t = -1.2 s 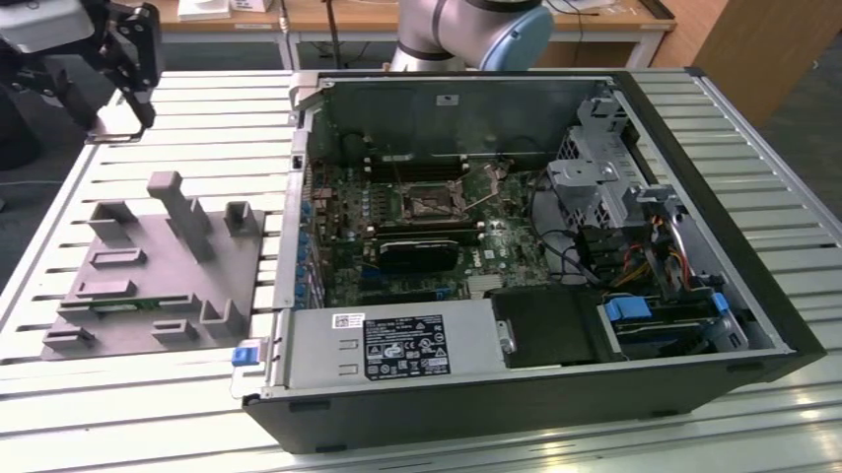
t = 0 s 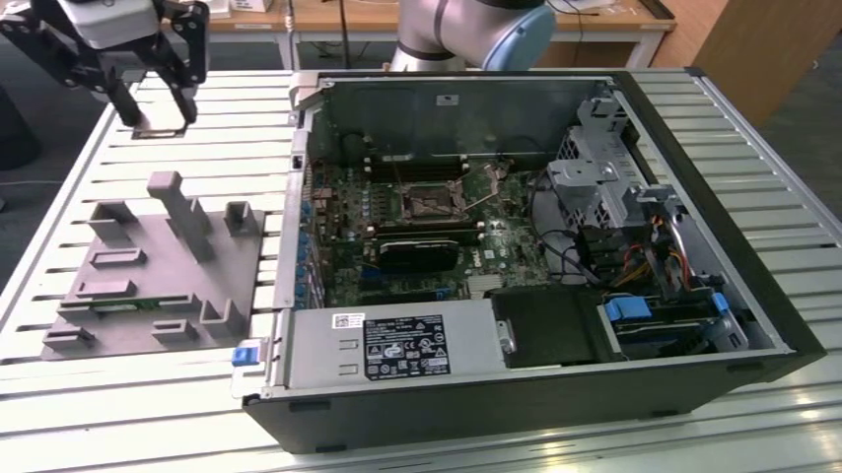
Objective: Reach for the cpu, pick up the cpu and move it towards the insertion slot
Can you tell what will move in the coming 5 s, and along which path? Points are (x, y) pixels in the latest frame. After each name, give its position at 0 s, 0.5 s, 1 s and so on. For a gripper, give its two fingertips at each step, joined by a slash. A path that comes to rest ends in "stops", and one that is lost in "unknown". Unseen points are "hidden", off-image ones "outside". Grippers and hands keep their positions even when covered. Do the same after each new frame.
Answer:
square silver CPU: (160, 120) (180, 118) (199, 116) (218, 116) (247, 112) (268, 110) (282, 106) (295, 102) (311, 99) (330, 95) (350, 94)
gripper: (199, 118)/(150, 120) (217, 117)/(169, 119) (236, 115)/(188, 117) (254, 114)/(207, 116) (284, 111)/(238, 113) (302, 110)/(257, 112) (316, 106)/(271, 108) (327, 101)/(283, 103) (340, 97)/(297, 99) (359, 95)/(316, 96) (379, 94)/(337, 96)

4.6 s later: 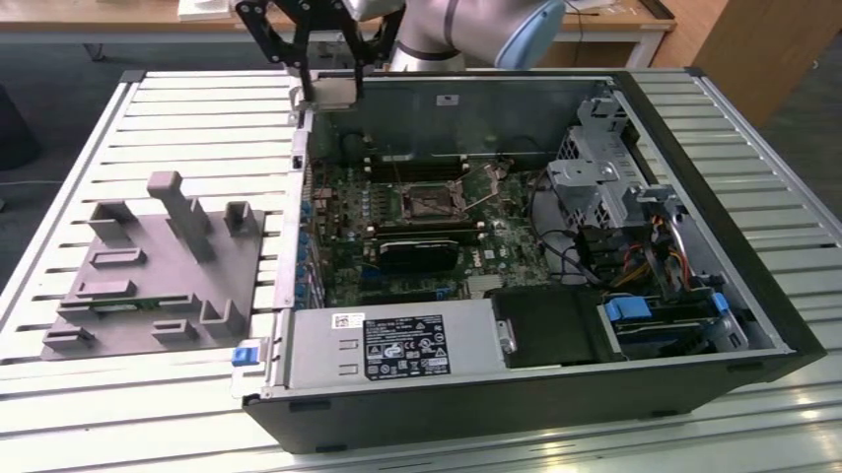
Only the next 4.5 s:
square silver CPU: (334, 95) (354, 93) (374, 92) (391, 92) (408, 92) (427, 92) (444, 92) (459, 92) (467, 91) (472, 91)
gripper: (363, 94)/(321, 96) (383, 94)/(341, 95) (403, 93)/(361, 95) (418, 93)/(377, 95) (434, 93)/(393, 95) (451, 93)/(411, 95) (467, 93)/(427, 94) (483, 93)/(443, 94) (494, 92)/(455, 94) (494, 92)/(455, 94)

